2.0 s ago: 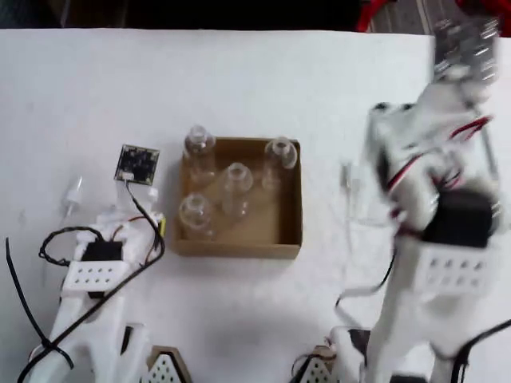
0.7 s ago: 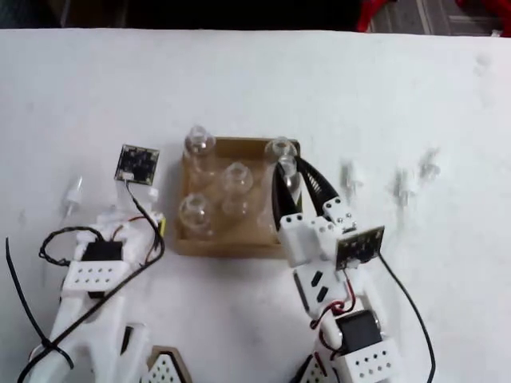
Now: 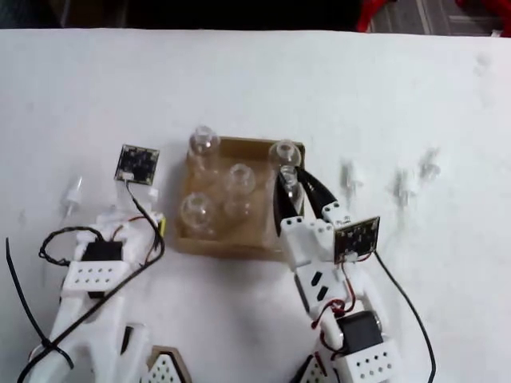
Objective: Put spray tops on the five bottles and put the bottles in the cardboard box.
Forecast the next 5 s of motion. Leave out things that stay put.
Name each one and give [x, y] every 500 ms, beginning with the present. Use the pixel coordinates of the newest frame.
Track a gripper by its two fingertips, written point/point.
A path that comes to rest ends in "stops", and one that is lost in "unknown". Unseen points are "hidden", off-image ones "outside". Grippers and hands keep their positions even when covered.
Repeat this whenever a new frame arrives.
clear plastic bottle: [282, 206] [280, 196] [282, 200] [283, 203] [283, 203] [285, 210] [280, 216] [280, 217] [283, 218] [283, 222] [283, 222]
right gripper: [279, 172]/[296, 166] [280, 160]/[297, 153] [281, 164]/[297, 159] [281, 166]/[297, 162] [281, 168]/[298, 164] [286, 180]/[302, 177] [279, 190]/[296, 186] [277, 193]/[294, 188] [280, 195]/[304, 187] [298, 191]/[329, 180] [332, 195]/[365, 191]

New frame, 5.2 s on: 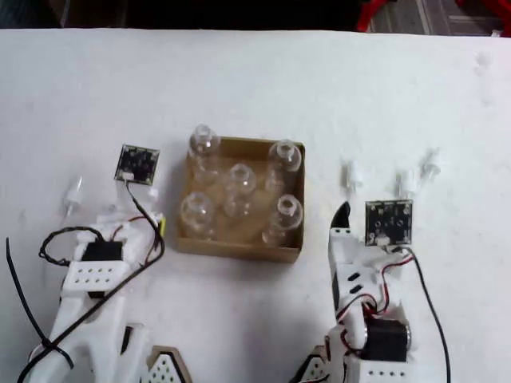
white spray top with tube: hidden hidden [114, 236] [114, 236] [114, 236] [114, 236] [115, 221] [109, 166] [109, 124] [129, 69] [170, 49]
left gripper: [137, 217]/[161, 220] [116, 214]/[141, 217] [81, 192]/[107, 195] [82, 179]/[109, 182] [95, 203]/[121, 206] [102, 212]/[127, 214] [110, 206]/[128, 208] [102, 162]/[121, 164] [107, 109]/[130, 110] [115, 45]/[147, 43] [157, 19]/[187, 21]
right gripper: [347, 201]/[382, 201] [359, 199]/[392, 200] [364, 196]/[394, 197] [364, 191]/[393, 193] [358, 191]/[388, 191] stops

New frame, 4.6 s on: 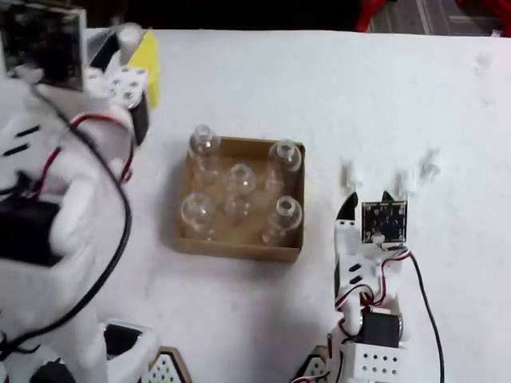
white spray top with tube: [133, 57] [180, 46] [187, 62] [185, 61] [184, 71] [192, 73] [195, 70] [197, 72] [199, 78] [200, 86] [201, 104]
left gripper: [117, 32]/[150, 30] [167, 15]/[196, 18] [178, 31]/[202, 36] [175, 32]/[200, 37] [175, 43]/[199, 48] [184, 46]/[207, 52] [188, 42]/[211, 47] [191, 45]/[213, 49] [192, 51]/[213, 56] [193, 60]/[214, 65] [194, 82]/[214, 85]

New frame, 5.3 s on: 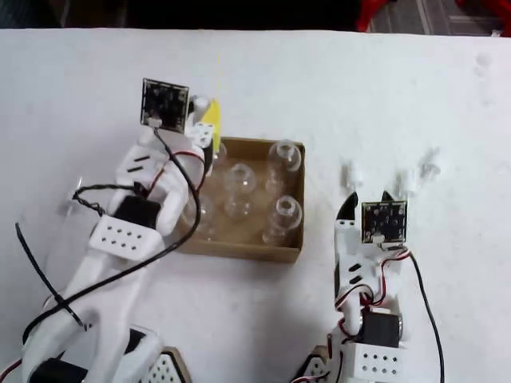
white spray top with tube: [203, 118] [203, 120] [197, 109] [209, 112] [213, 135] [213, 149] stops
left gripper: [195, 97]/[215, 99] [195, 99]/[216, 101] [189, 87]/[209, 91] [203, 89]/[223, 95] [207, 109]/[232, 116] [199, 113]/[227, 119] [145, 105]/[175, 105] [83, 140]/[113, 138] [53, 175]/[80, 171] [62, 186]/[88, 181] [74, 187]/[97, 183]

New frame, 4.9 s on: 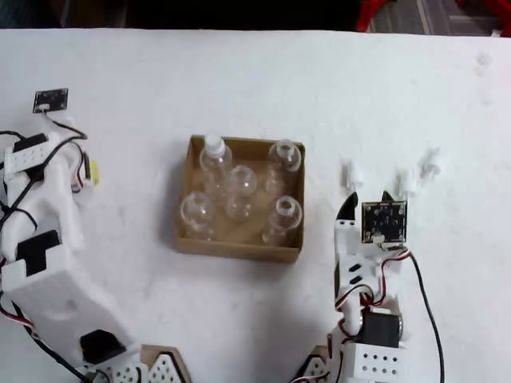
white spray top with tube: [77, 203] [81, 201] [73, 186] [65, 161] [72, 156] [149, 138] [171, 131] [188, 145] [196, 163] [196, 177] [200, 188]
left gripper: [73, 187]/[97, 183] [81, 188]/[99, 186] [72, 176]/[90, 173] [59, 148]/[80, 144] [53, 136]/[82, 128] [134, 110]/[159, 111] [158, 103]/[183, 106] [178, 123]/[201, 124] [188, 144]/[208, 146] [188, 160]/[208, 161] [189, 171]/[215, 175]

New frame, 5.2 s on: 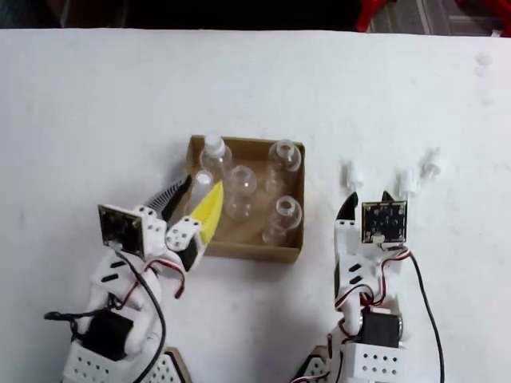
left gripper: [191, 175]/[221, 180] [170, 177]/[204, 182] [154, 182]/[191, 182] [97, 179]/[133, 174] [87, 198]/[117, 192] [103, 206]/[131, 202] [111, 206]/[138, 202] [115, 207]/[142, 204] stops
right gripper: [355, 191]/[386, 191] [355, 191]/[386, 191] [355, 191]/[386, 191] [355, 191]/[386, 191] [352, 191]/[382, 190] [352, 191]/[382, 189] [366, 179]/[399, 176] [378, 160]/[413, 156] [357, 161]/[390, 159] [339, 166]/[369, 165] [341, 169]/[369, 168]

